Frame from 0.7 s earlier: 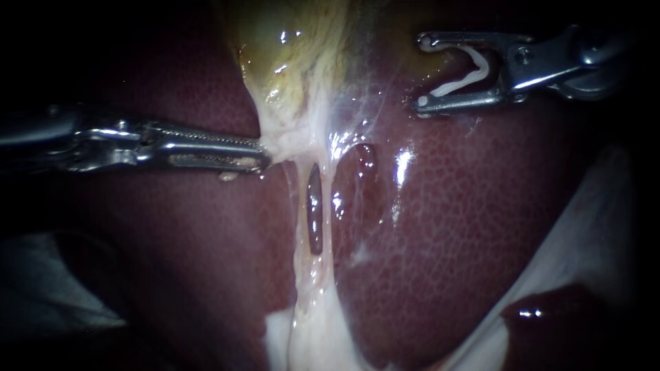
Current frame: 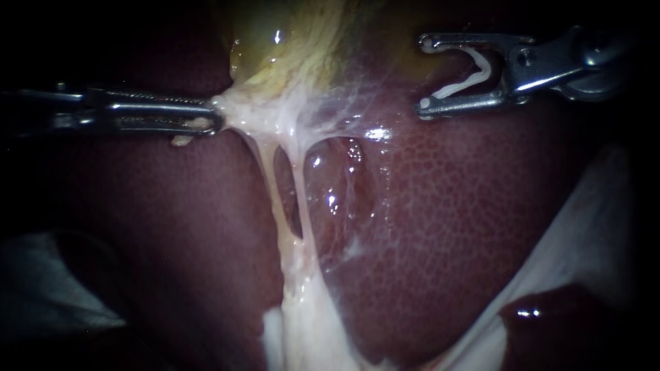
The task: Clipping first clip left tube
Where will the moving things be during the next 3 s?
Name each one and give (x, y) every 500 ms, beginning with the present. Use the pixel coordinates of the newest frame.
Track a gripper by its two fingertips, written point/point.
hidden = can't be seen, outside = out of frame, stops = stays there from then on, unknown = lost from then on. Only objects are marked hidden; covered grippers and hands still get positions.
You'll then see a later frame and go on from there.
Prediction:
white surgical clip: (458, 72) (394, 147) (340, 211) (325, 228) (305, 242) (288, 262) (278, 286)
right gripper: (421, 41)/(418, 108) (359, 117)/(356, 182) (307, 182)/(305, 244) (295, 203)/(291, 260) (275, 218)/(275, 274) (255, 239)/(260, 293) (242, 267)/(250, 315)

